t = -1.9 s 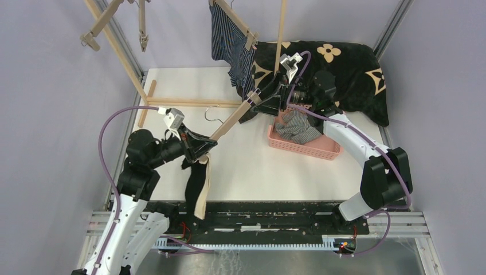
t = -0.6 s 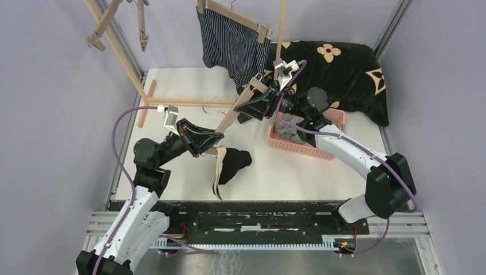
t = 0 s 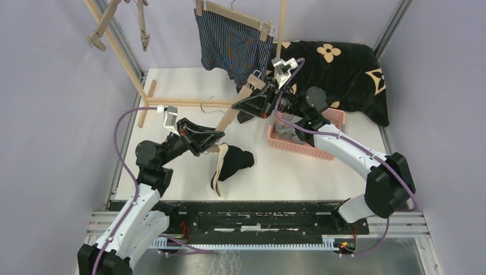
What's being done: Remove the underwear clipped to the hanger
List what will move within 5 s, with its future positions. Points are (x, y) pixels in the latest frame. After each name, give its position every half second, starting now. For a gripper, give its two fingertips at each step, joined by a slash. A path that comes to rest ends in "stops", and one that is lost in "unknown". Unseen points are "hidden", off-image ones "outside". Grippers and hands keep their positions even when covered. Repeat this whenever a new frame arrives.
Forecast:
black underwear with beige waistband: (230, 164) (234, 160) (236, 155) (236, 154) (236, 156) (236, 165) (232, 166) stops
wooden clip hanger: (232, 113) (233, 112) (234, 110) (235, 108) (236, 108) (237, 107) (237, 106) (238, 106) (236, 106) (235, 107) (225, 100)
robot's left gripper: (223, 130)/(223, 131) (216, 129)/(221, 136) (213, 129)/(219, 134) (215, 130)/(219, 134) (216, 131)/(221, 136) (221, 135)/(221, 135) (218, 127)/(223, 133) (222, 121)/(225, 126) (225, 124)/(227, 127) (227, 128)/(227, 128) (223, 127)/(223, 127)
robot's right gripper: (233, 104)/(233, 103) (235, 105)/(235, 104) (237, 102)/(237, 101) (238, 101)/(238, 99) (238, 99)/(238, 98) (237, 98)/(238, 97) (238, 97)/(238, 95) (238, 97)/(238, 95) (236, 98)/(237, 97) (234, 97)/(234, 95) (232, 102)/(237, 86)

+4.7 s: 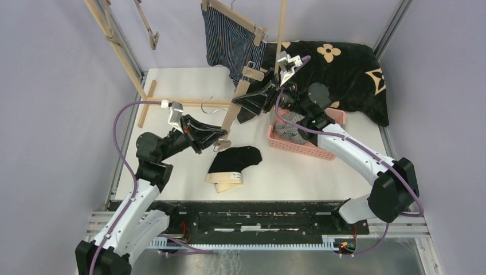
black underwear with beige waistband: (232, 166) (232, 166) (232, 166) (232, 166) (231, 168) (242, 155) (276, 118) (298, 119) (305, 126) (305, 130) (305, 131)
wooden clip hanger: (234, 107) (217, 93) (174, 81) (177, 75) (184, 58) (183, 34) (179, 23) (181, 17) (178, 14) (172, 9) (174, 7)
robot's left gripper: (226, 129)/(226, 129) (217, 120)/(217, 120) (172, 107)/(172, 107) (179, 96)/(179, 96) (184, 80)/(184, 80) (177, 50)/(177, 50) (179, 43)/(179, 43) (180, 38)/(180, 38) (177, 32)/(177, 32) (172, 23)/(172, 23) (175, 19)/(175, 19)
robot's right gripper: (233, 99)/(235, 90) (231, 107)/(238, 91) (232, 146)/(245, 129) (236, 168)/(248, 151) (237, 169)/(244, 161) (244, 151)/(244, 151) (287, 109)/(287, 109) (305, 108)/(305, 108) (310, 117)/(310, 117) (309, 128)/(309, 128) (309, 128)/(309, 128)

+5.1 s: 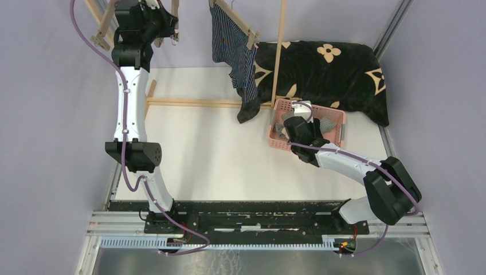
wooden clip hanger: (175, 6) (172, 11) (169, 19) (173, 21) (172, 19) (170, 20) (172, 22) (172, 21) (170, 21) stops
navy striped underwear: (235, 51) (235, 51) (235, 53) (235, 55) (236, 54) (237, 55) (237, 55) (234, 52) (235, 46) (237, 42) (226, 42)
wooden clip hanger: (234, 19) (234, 19) (234, 21) (234, 22) (234, 22) (236, 22) (239, 21) (237, 20) (232, 16) (229, 11) (223, 12)
robot's left gripper: (176, 19)/(176, 19) (173, 19)/(179, 19) (158, 18)/(169, 18) (150, 17)/(164, 17) (194, 12)/(217, 17) (221, 20)/(244, 22) (230, 23)/(254, 24) (227, 21)/(244, 21) (230, 28)/(238, 28) (229, 30)/(231, 30) (222, 25)/(224, 25)
robot's right gripper: (308, 128)/(308, 128) (309, 129)/(309, 129) (300, 122)/(320, 122) (301, 114)/(324, 116) (301, 109)/(325, 111) (296, 111)/(320, 112) (297, 114)/(321, 114) (297, 115)/(321, 115) (297, 115)/(321, 116) (295, 117)/(318, 117) (294, 118)/(316, 118)

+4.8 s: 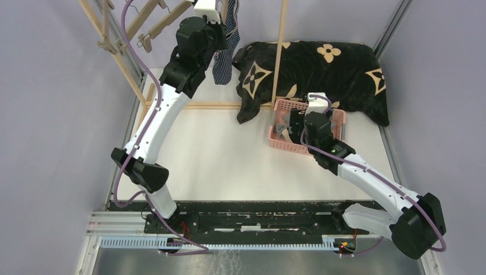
navy striped underwear: (226, 39) (226, 48) (207, 93) (222, 124) (238, 144) (249, 144) (245, 142) (203, 165) (241, 162) (236, 160) (246, 160)
wooden clip hanger: (225, 9) (221, 18) (211, 57) (208, 98) (239, 121) (244, 117) (244, 116) (242, 110) (246, 104) (249, 98) (252, 96)
robot's left gripper: (223, 26)/(225, 26) (218, 36)/(220, 36) (203, 77)/(205, 77) (196, 118)/(198, 119) (226, 134)/(227, 135) (228, 130)/(229, 131) (229, 129)/(230, 130) (227, 125)/(228, 127) (233, 120)/(234, 122) (240, 115)/(240, 116) (244, 115)/(244, 116)
robot's right gripper: (294, 118)/(316, 118) (292, 116)/(315, 116) (283, 99)/(307, 97) (278, 83)/(296, 72) (277, 95)/(287, 75) (273, 98)/(278, 82) (273, 89)/(273, 88) (271, 96)/(276, 82) (264, 98)/(265, 85) (255, 96)/(254, 87) (255, 90)/(254, 84)

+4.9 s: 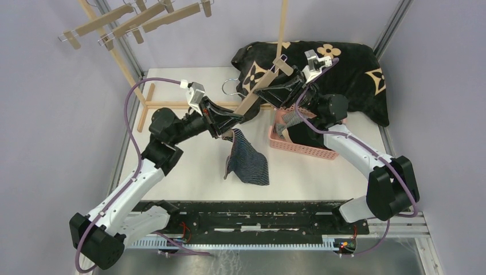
navy striped underwear: (246, 160) (243, 160) (246, 160) (247, 160) (246, 160) (247, 165) (251, 172) stops
wooden clip hanger: (252, 96) (253, 96) (252, 99) (253, 99) (254, 98) (254, 98) (255, 98) (256, 97) (256, 97) (256, 98) (223, 80)
robot's left gripper: (243, 115)/(244, 116) (244, 113)/(245, 116) (235, 116)/(242, 127) (233, 121)/(240, 130) (238, 126)/(239, 127) (231, 124)/(236, 129) (232, 124)/(237, 131) (232, 112)/(236, 118) (237, 115)/(242, 122) (244, 122)/(244, 122) (224, 108)/(224, 108)
robot's right gripper: (255, 90)/(254, 84) (254, 86)/(254, 86) (255, 88)/(255, 88) (255, 89)/(256, 89) (256, 89)/(256, 88) (256, 89)/(256, 88) (256, 89)/(256, 89) (256, 90)/(256, 89) (255, 91)/(256, 90) (255, 91)/(255, 90) (253, 104)/(259, 93)

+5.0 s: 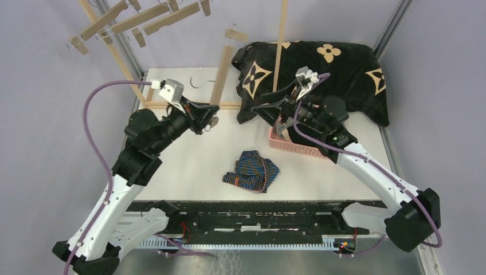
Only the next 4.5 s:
wooden clip hanger: (172, 18) (172, 18) (172, 18) (172, 18) (168, 18) (161, 17) (157, 17) stops
navy striped underwear: (251, 172) (251, 172) (251, 172) (248, 173) (271, 132) (295, 104) (291, 120) (291, 127) stops
wooden clip hanger: (220, 78) (212, 87) (207, 72) (208, 47) (205, 42) (208, 40) (211, 37) (214, 35) (213, 29) (209, 20)
robot's left gripper: (217, 105)/(217, 105) (206, 110)/(206, 110) (203, 92)/(203, 92) (204, 69)/(204, 69) (201, 65)/(201, 65) (203, 61)/(203, 61) (205, 57)/(206, 57) (208, 57)/(208, 57) (209, 51)/(210, 51) (207, 38)/(208, 38)
robot's right gripper: (252, 108)/(260, 97) (251, 157)/(264, 147) (258, 180)/(269, 171) (262, 175)/(262, 175) (284, 121)/(284, 121) (312, 84)/(312, 84) (299, 109)/(299, 109) (301, 116)/(301, 116) (287, 125)/(307, 122) (294, 114)/(317, 113)

